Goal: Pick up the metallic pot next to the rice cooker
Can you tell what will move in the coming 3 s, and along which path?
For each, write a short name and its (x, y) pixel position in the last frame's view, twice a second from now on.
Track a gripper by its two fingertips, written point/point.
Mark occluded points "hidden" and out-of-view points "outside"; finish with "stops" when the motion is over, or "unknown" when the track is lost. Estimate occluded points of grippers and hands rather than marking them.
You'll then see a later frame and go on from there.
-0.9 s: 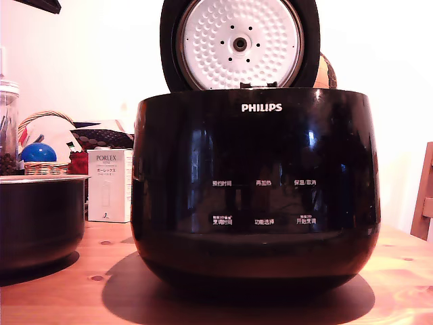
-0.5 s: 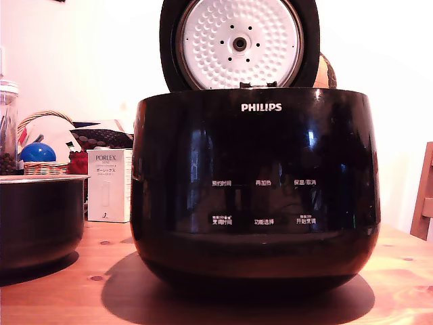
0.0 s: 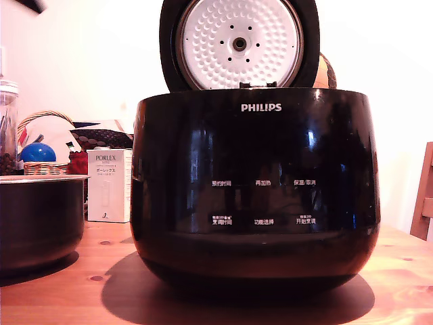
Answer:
dark metallic pot: (32, 223) (32, 223) (32, 223) (32, 223) (28, 214) (17, 192) (10, 178)
black robot gripper: (39, 13)/(43, 8) outside outside (6, 209)/(3, 203) (9, 217)/(5, 210) outside outside

